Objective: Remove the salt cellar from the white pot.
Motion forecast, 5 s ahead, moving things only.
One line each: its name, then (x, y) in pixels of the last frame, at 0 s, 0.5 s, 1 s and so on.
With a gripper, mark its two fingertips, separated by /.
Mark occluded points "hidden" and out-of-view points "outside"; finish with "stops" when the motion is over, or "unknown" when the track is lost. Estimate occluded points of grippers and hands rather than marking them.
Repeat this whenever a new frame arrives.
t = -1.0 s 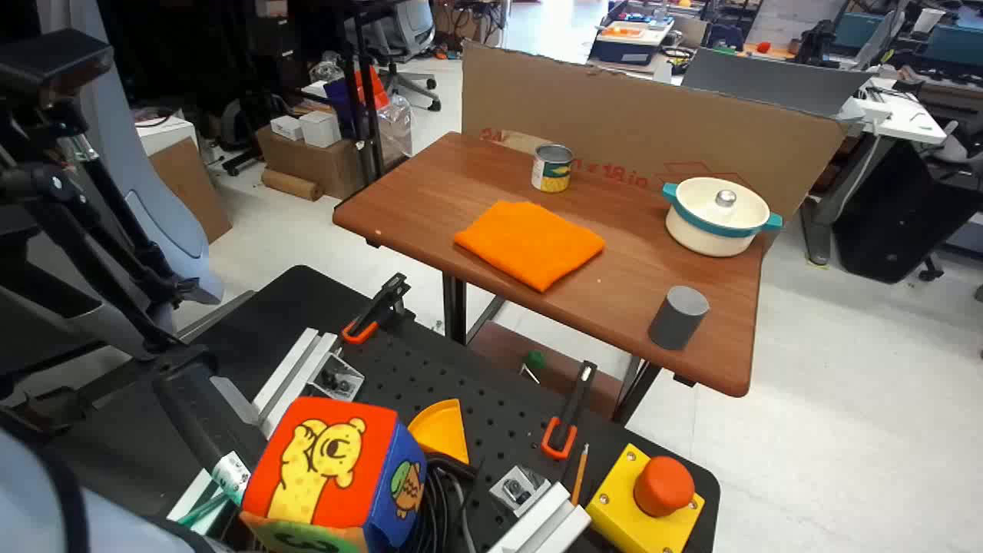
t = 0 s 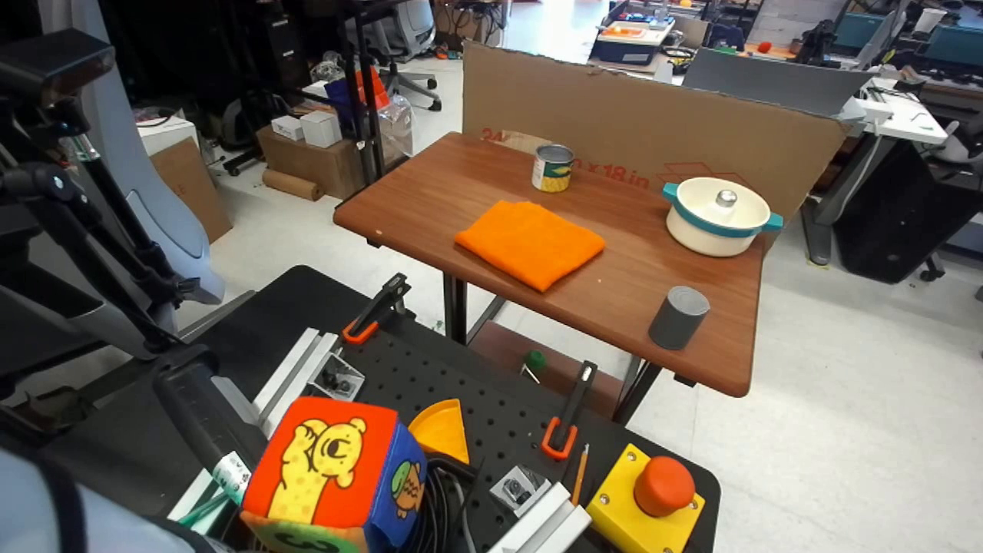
white salt cellar with silver cap: (720, 217) (720, 217) (720, 217) (720, 217) (720, 217) (720, 217) (720, 217) (720, 217) (723, 203) (729, 179) (702, 158)
gripper: (326, 6)/outside outside outside (781, 9)/outside (811, 95)/(743, 58) (788, 163)/(729, 128) (759, 200)/(706, 166) (740, 210)/(696, 179) (719, 209)/(704, 198) (745, 180)/(728, 172) (718, 141)/(696, 133)

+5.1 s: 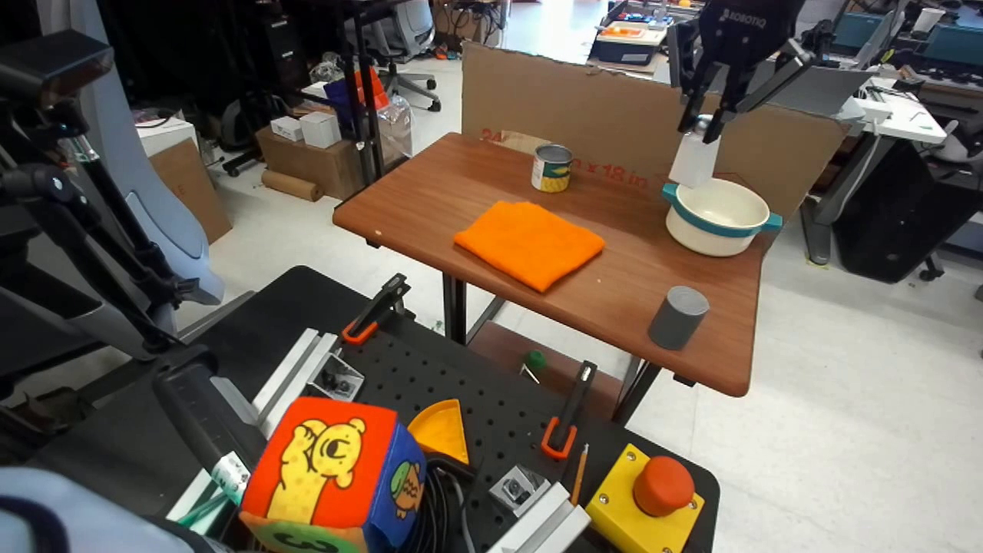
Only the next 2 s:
white salt cellar with silver cap: (694, 155) (655, 170) (649, 205) (661, 232) (662, 247)
gripper: (708, 142)/(687, 133) (668, 159)/(649, 148) (659, 198)/(641, 186) (673, 227)/(655, 217) (673, 236)/(645, 216)

